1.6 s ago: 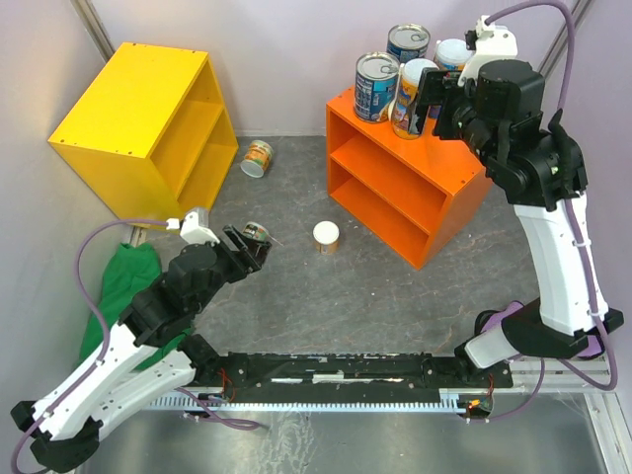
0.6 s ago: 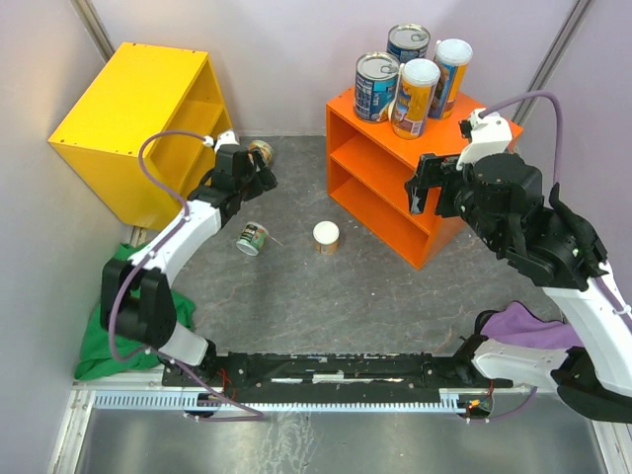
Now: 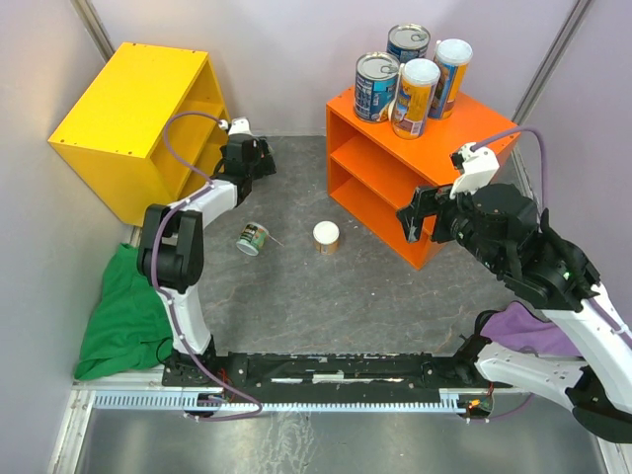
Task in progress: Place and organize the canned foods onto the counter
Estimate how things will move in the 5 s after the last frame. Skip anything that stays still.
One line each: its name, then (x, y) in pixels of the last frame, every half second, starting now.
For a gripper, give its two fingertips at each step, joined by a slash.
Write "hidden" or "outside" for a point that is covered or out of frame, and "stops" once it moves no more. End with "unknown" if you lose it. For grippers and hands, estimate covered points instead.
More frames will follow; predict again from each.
orange and green labeled can: hidden hidden hidden (258, 160) (262, 160) (286, 169) (298, 208) (292, 243) (285, 263) (280, 276) (285, 275)
robot's left gripper: (245, 166)/(269, 161) (242, 150)/(266, 148) (244, 144)/(268, 145) (247, 152)/(270, 153) (254, 152)/(276, 153) (279, 163)/(301, 162) (291, 204)/(314, 201) (282, 238)/(305, 234) (264, 265)/(288, 259) (260, 261)/(286, 252) (244, 263)/(268, 250)
robot's right gripper: (398, 211)/(437, 202) (394, 217)/(432, 208) (385, 216)/(423, 207) (380, 216)/(417, 207) (380, 216)/(417, 207) (379, 216)/(416, 206) (375, 218)/(411, 206) (339, 229)/(374, 216) (306, 244)/(341, 234) (291, 249)/(325, 242) (285, 252)/(318, 246)

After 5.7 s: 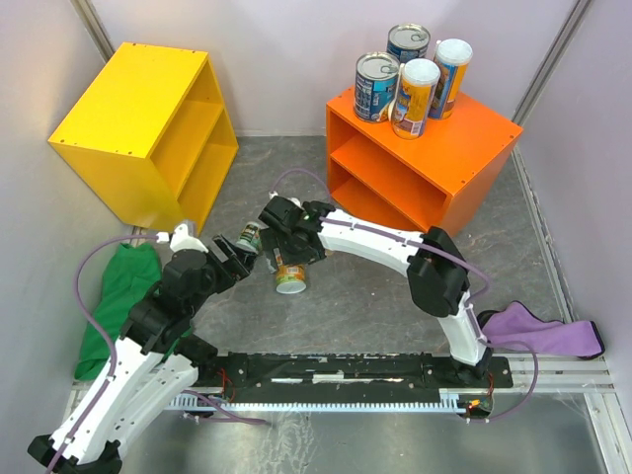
orange and green labeled can: (290, 275) (291, 272) (292, 269) (292, 267) (291, 263) (288, 259) hidden hidden hidden (285, 275) hidden
robot's right gripper: (277, 271)/(308, 263) (272, 271)/(302, 262) (281, 268)/(301, 262) (281, 262)/(304, 253) (276, 251)/(299, 240) (270, 252)/(291, 237) (275, 260)/(294, 243) (274, 269)/(294, 253) (273, 276)/(301, 258) (264, 270)/(295, 253) (275, 287)/(306, 271)

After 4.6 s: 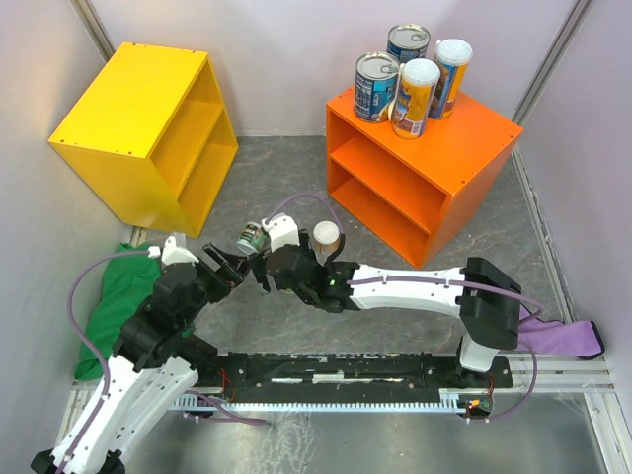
orange and green labeled can: (285, 275) hidden hidden (285, 275) (285, 275) (288, 275) (292, 267) hidden (318, 193) (359, 163) (410, 140)
robot's right gripper: (260, 272)/(291, 256) (275, 287)/(306, 272) (278, 290)/(309, 275) (279, 279)/(310, 266) (281, 277)/(301, 267) (281, 279)/(305, 266) (285, 272)/(309, 256) (288, 240)/(316, 223) (307, 200)/(340, 183) (346, 171)/(384, 157) (399, 141)/(440, 135)

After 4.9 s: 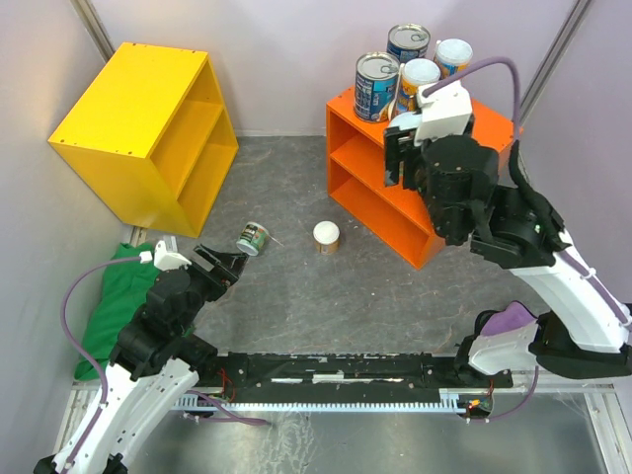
orange and green labeled can: (406, 141) (438, 128) (459, 133) (473, 123) (479, 115) stops
robot's left gripper: (228, 270)/(245, 253) (228, 270)/(245, 254) (229, 270)/(247, 253) (232, 266)/(250, 250) (234, 263)/(252, 246) (234, 262)/(252, 245) (232, 263)/(250, 246) (230, 266)/(248, 249) (227, 256)/(252, 240) (222, 237)/(253, 225) (230, 238)/(258, 226)
robot's right gripper: (390, 146)/(431, 138) (424, 129)/(465, 126) (450, 124)/(488, 126) (465, 116)/(500, 122) (472, 104)/(506, 112) (466, 105)/(503, 113) (463, 110)/(504, 119) (476, 112)/(520, 124) (448, 134)/(491, 141) (420, 173)/(462, 171) (355, 220)/(393, 206)

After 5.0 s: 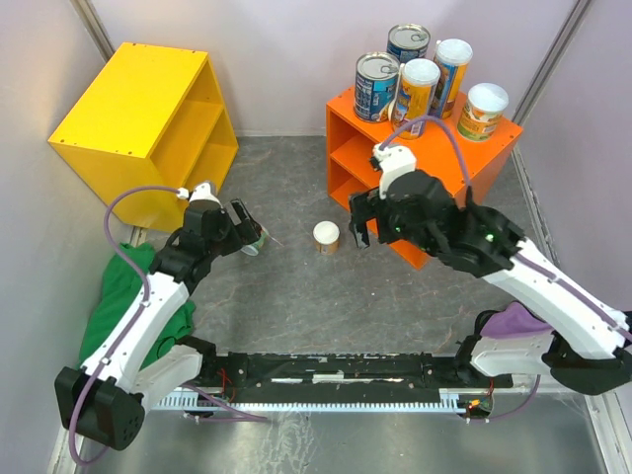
robot's left gripper: (231, 239)/(259, 227) (231, 244)/(258, 232) (232, 246)/(259, 236) (234, 247)/(260, 236) (237, 250)/(263, 240) (235, 251)/(262, 243) (235, 253)/(261, 244) (236, 254)/(262, 246) (237, 254)/(263, 246) (236, 257)/(262, 248) (232, 262)/(254, 253)
robot's right gripper: (352, 224)/(389, 209) (324, 250)/(356, 234) (311, 254)/(340, 239) (316, 248)/(344, 235) (317, 250)/(345, 238) (313, 244)/(341, 233) (313, 243)/(340, 232) (314, 243)/(340, 232) (314, 241)/(335, 232) (309, 245)/(329, 234) (297, 250)/(317, 236)

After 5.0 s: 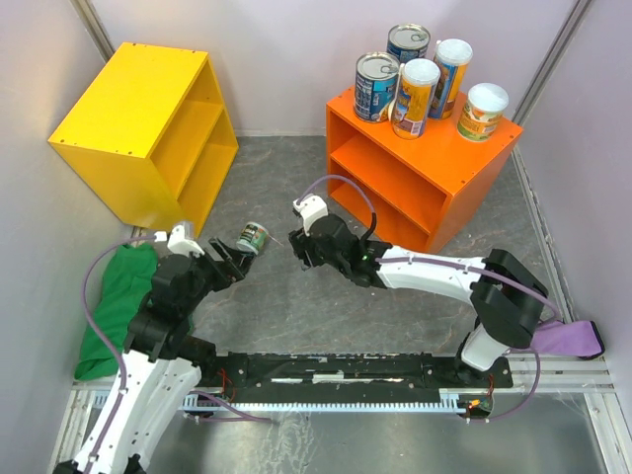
small orange can with white lid: hidden hidden (317, 205) (354, 172) (387, 147) hidden hidden hidden hidden hidden (438, 141)
robot's right gripper: (297, 251)/(317, 237) (288, 263)/(308, 245) (305, 221)/(331, 204) (344, 177)/(376, 164) (378, 151)/(413, 143) (417, 128)/(453, 127) (432, 123)/(466, 127) (430, 124)/(462, 130) stops

